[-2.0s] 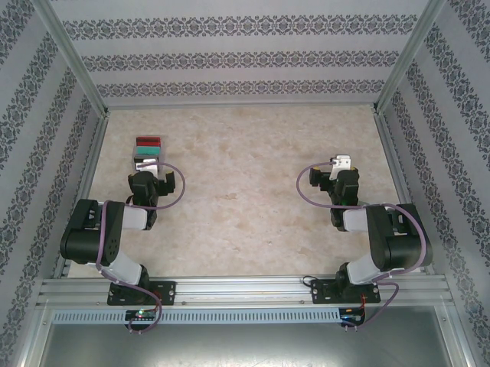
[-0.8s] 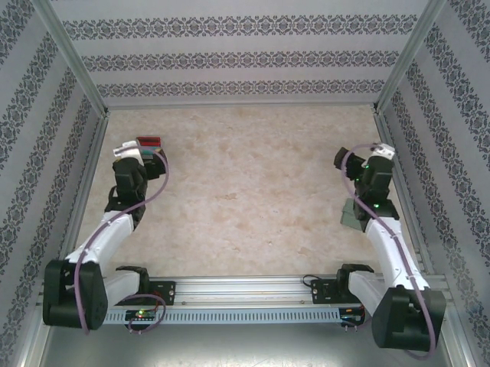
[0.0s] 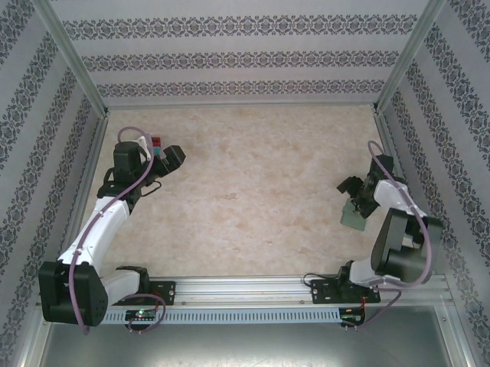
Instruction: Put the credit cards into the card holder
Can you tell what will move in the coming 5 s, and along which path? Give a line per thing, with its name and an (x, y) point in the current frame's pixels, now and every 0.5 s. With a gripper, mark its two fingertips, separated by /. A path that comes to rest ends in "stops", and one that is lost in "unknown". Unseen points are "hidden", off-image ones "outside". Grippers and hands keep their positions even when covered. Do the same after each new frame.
green card holder wallet: (354, 214) (310, 201) (266, 215) (258, 220) (250, 225) (250, 225) (250, 226) (250, 225) (250, 224) (252, 221) (252, 219)
robot's left gripper: (163, 164)/(182, 153) (162, 167)/(182, 157) (160, 167)/(180, 156) (160, 174)/(180, 162) (163, 178)/(184, 165) (194, 195)/(215, 187) (214, 208)/(230, 202) (229, 223)/(241, 217) (235, 222)/(245, 217) (239, 217)/(241, 216) (243, 211)/(243, 211)
robot's right gripper: (342, 192)/(357, 209) (293, 191)/(308, 198) (261, 193)/(271, 194) (253, 204)/(259, 204) (239, 217)/(246, 215) (263, 220)/(268, 220) (252, 209)/(259, 210) (260, 227)/(264, 227) (258, 229)/(262, 229) (258, 228)/(262, 229) (255, 218)/(264, 218)

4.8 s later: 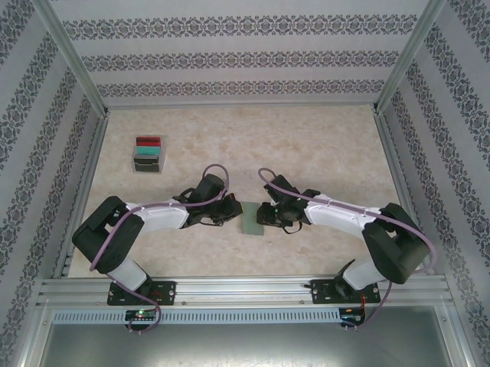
robot's left gripper: (242, 212)/(243, 212) (243, 211)/(243, 211) (240, 212)/(240, 212) (236, 216)/(236, 216) (236, 216)/(236, 216) (235, 216)/(235, 216) (233, 217)/(233, 217) (235, 213)/(237, 212) (223, 201)/(237, 199) (195, 183)/(220, 180) (155, 161)/(181, 151)
robot's right gripper: (260, 220)/(267, 221) (250, 217)/(262, 217) (257, 213)/(260, 213) (260, 218)/(268, 218) (244, 220)/(256, 218) (252, 215)/(254, 214) (270, 212)/(274, 212) (271, 214)/(279, 214) (271, 206)/(284, 207) (271, 191)/(292, 193) (268, 189)/(290, 191)

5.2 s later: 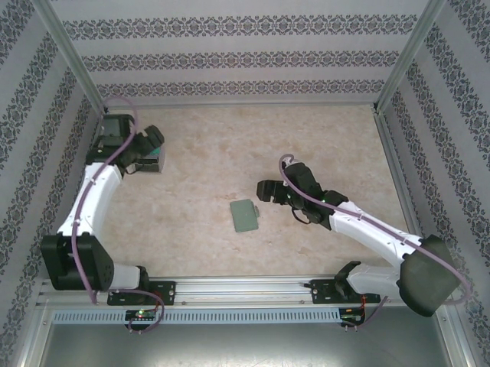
clear box of coloured cards: (149, 154) (149, 154) (149, 154) (152, 154) (158, 155) (170, 159) (186, 163) (209, 174) (230, 183) stops
black credit card: (146, 161) (146, 161) (146, 161) (149, 161) (155, 161) (165, 164) (180, 168) (203, 179) (224, 187) stops
robot's left gripper: (134, 153)/(157, 138) (118, 147)/(134, 127) (129, 150)/(137, 130) (137, 148)/(143, 129) (146, 148)/(151, 129) (158, 147)/(164, 129) (179, 147)/(187, 132) (194, 164)/(204, 148) (225, 166)/(237, 151) (201, 169)/(217, 155) (222, 194)/(238, 180)
robot's right gripper: (261, 188)/(283, 189) (254, 189)/(275, 190) (253, 190)/(275, 191) (253, 194)/(275, 195) (253, 194)/(275, 196) (253, 194)/(275, 196) (254, 193)/(277, 195) (257, 194)/(278, 197) (263, 196)/(282, 200) (249, 184)/(267, 185) (253, 183)/(270, 184)

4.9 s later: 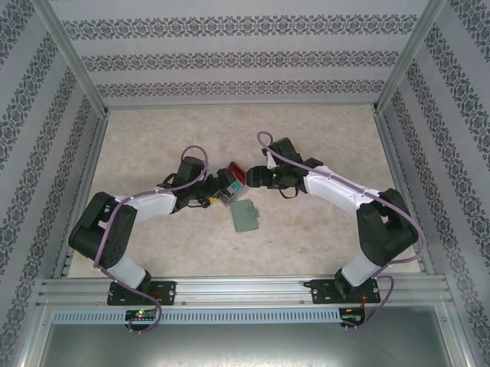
clear box of coloured cards: (230, 183) (245, 171) (245, 171) (245, 171) (245, 171) (246, 169) (249, 167) stops
black credit card: (224, 187) (239, 177) (239, 177) (239, 177) (239, 176) (240, 174) (242, 171) (244, 167) (246, 158) (245, 159) (243, 153)
robot's left gripper: (219, 195)/(235, 181) (235, 183)/(250, 170) (189, 192)/(208, 176) (184, 192)/(204, 178) (184, 192)/(204, 178) (185, 193)/(205, 179) (186, 194)/(206, 180) (187, 194)/(207, 180) (210, 181)/(225, 167) (231, 163)/(238, 152) (238, 154)/(238, 153)
robot's right gripper: (250, 180)/(266, 181) (260, 183)/(273, 183) (238, 174)/(248, 170) (236, 176)/(245, 169) (238, 178)/(247, 170) (241, 174)/(247, 169) (243, 171)/(246, 168) (244, 165)/(244, 165) (252, 157)/(252, 157) (251, 159)/(251, 159) (249, 153)/(249, 153)

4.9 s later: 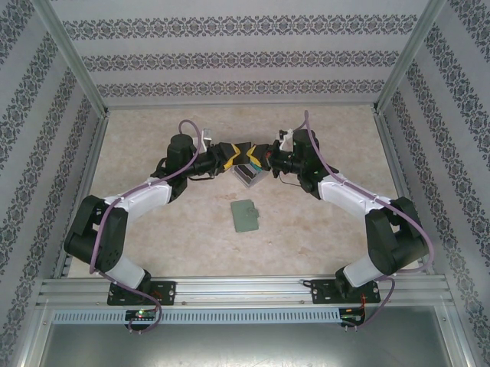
green card holder wallet: (244, 216) (244, 216) (244, 216) (244, 216) (244, 216) (260, 214) (263, 215) (263, 215) (263, 215) (261, 215) (259, 215)
black credit card: (243, 154) (244, 151) (245, 150) (246, 165) (248, 207) (267, 206) (283, 210) (289, 214) stops
robot's left gripper: (237, 156)/(239, 151) (239, 150)/(239, 149) (239, 153)/(240, 148) (215, 175)/(227, 159) (196, 208)/(213, 194) (218, 203)/(239, 197) (233, 208)/(254, 206) (246, 203)/(272, 207) (249, 205)/(275, 210) (247, 209)/(273, 215) (242, 200)/(262, 205)
robot's right gripper: (248, 154)/(248, 154) (249, 150)/(250, 155) (249, 150)/(249, 150) (250, 168)/(250, 168) (251, 206)/(251, 206) (270, 207)/(270, 207) (285, 209)/(286, 209) (292, 214)/(293, 215) stops

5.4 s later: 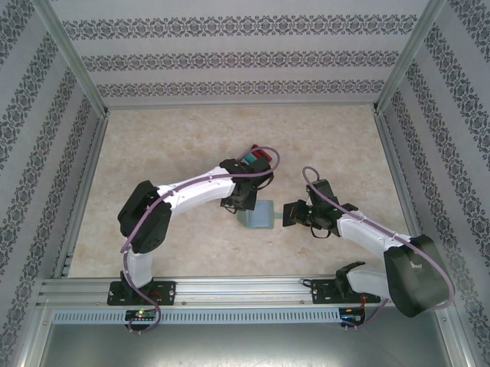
black credit card: (290, 215) (291, 203) (284, 205) (281, 206) (272, 208) (266, 210) (264, 209) (263, 209) (262, 209) (262, 210) (263, 213)
robot's left gripper: (239, 206)/(239, 206) (238, 212)/(238, 212) (241, 210)/(242, 210) (241, 210)/(241, 210) (242, 213)/(242, 213) (238, 213)/(243, 212) (238, 214)/(239, 214) (234, 215)/(240, 214) stops
robot's right gripper: (294, 215)/(294, 215) (294, 204)/(294, 204) (286, 206)/(286, 206) (283, 206)/(283, 206) (269, 209)/(269, 209) (265, 211)/(265, 211) (261, 208)/(261, 208) (261, 211)/(262, 211) (262, 210)/(262, 210) (267, 210)/(267, 210) (266, 213)/(267, 213)

